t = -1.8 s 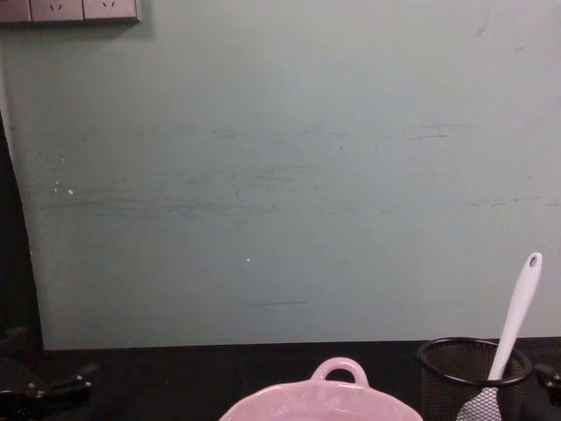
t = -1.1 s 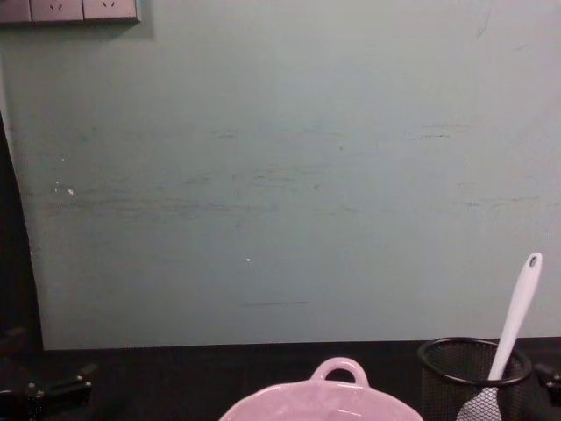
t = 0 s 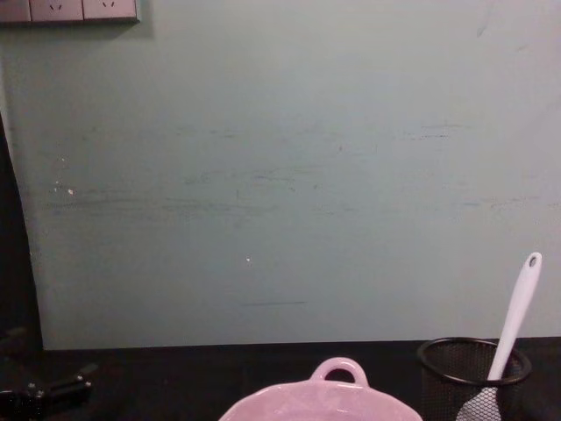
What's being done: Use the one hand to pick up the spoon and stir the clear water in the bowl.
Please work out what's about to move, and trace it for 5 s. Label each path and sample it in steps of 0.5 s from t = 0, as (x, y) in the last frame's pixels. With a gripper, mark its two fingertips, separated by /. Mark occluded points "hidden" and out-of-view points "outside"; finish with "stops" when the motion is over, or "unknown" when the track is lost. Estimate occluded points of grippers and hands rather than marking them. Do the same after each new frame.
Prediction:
white spatula spoon: (503, 353) (503, 353) (503, 353) (503, 353) (503, 353) (503, 353) (505, 351) (529, 230) (441, 249) (364, 273) (329, 313)
robot's right gripper: outside (550, 275)/outside (516, 275)/outside (498, 268)/(544, 298) (504, 272)/(539, 295) (517, 279)/(531, 288) (524, 281)/(530, 285) (559, 123)/outside (472, 47)/(477, 49) (369, 200)/(376, 196) (317, 294)/(324, 288)

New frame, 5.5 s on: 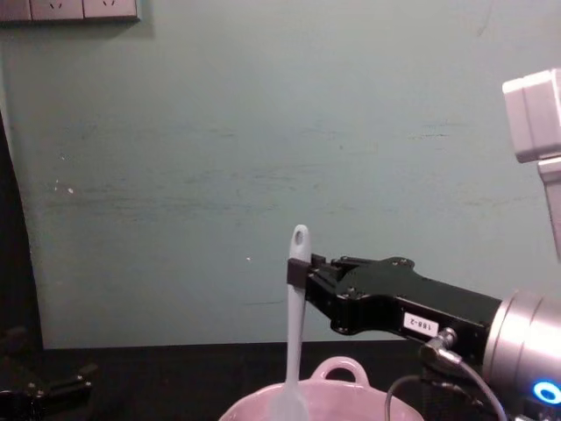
white spatula spoon: (294, 353) (286, 360) (279, 367) (305, 356) (341, 344) (308, 367) (296, 352) (364, 334) (324, 368) (331, 343) (343, 329)
robot's right gripper: (296, 267)/(304, 263) (347, 260)/(355, 255) (302, 288)/(310, 284) (287, 266)/(296, 262) (345, 260)/(353, 255) (297, 296)/(306, 292) (282, 264)/(290, 261) (359, 248)/(367, 244) (325, 282)/(333, 278) (278, 274)/(287, 271) (347, 244)/(356, 241)

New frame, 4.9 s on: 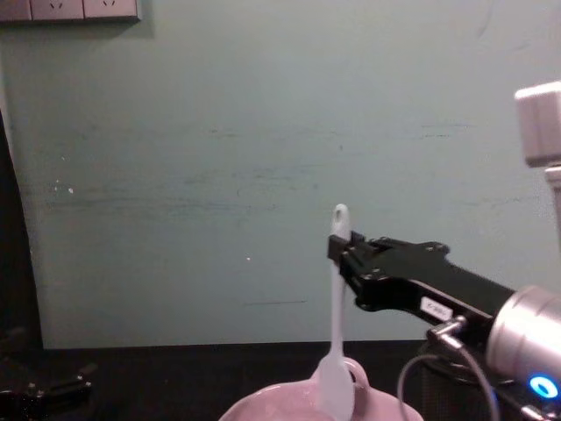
white spatula spoon: (337, 322) (369, 355) (288, 370) (328, 339) (359, 353) (298, 373) (302, 352) (357, 347) (323, 361) (300, 362) (342, 332)
robot's right gripper: (338, 243)/(347, 240) (368, 269)/(377, 265) (289, 285)/(298, 281) (325, 258)/(334, 256) (370, 272)/(379, 270) (290, 297)/(299, 293) (282, 273)/(292, 269) (351, 259)/(360, 255) (324, 283)/(334, 280) (279, 286)/(289, 283) (331, 247)/(341, 244)

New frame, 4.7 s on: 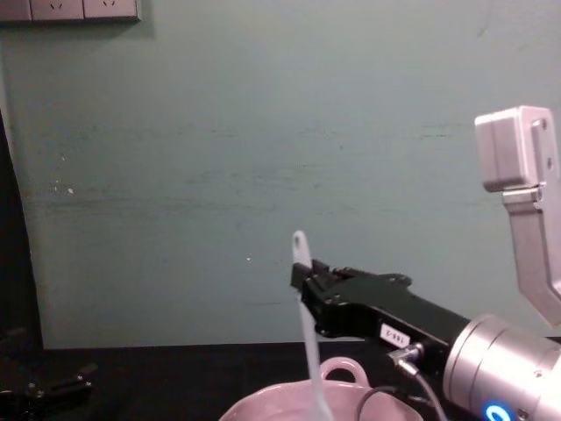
white spatula spoon: (312, 353) (361, 318) (415, 292) (469, 266) (500, 264) (496, 297) (493, 331) (491, 339) (486, 346) (489, 349) (496, 351)
robot's right gripper: (298, 272)/(308, 270) (352, 229)/(362, 226) (420, 118)/(429, 119) (511, 108)/(519, 110) (514, 182)/(522, 185) (509, 223)/(516, 226) (509, 246)/(516, 249) (505, 258)/(512, 261) (498, 270)/(505, 273) (488, 265)/(509, 273) (476, 259)/(520, 277)

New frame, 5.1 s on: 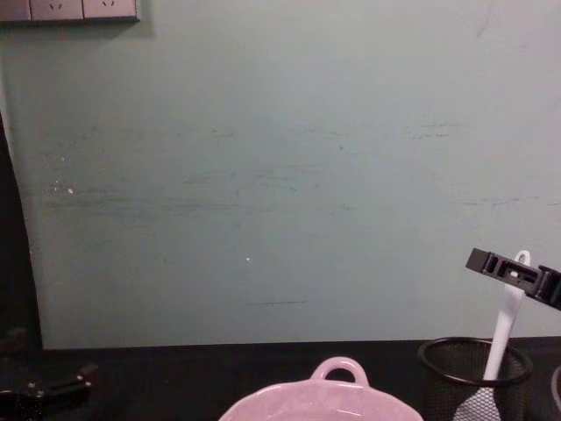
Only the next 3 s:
robot's right gripper: (474, 259)/(523, 278) (478, 271)/(536, 273) (526, 286)/outside outside outside stops

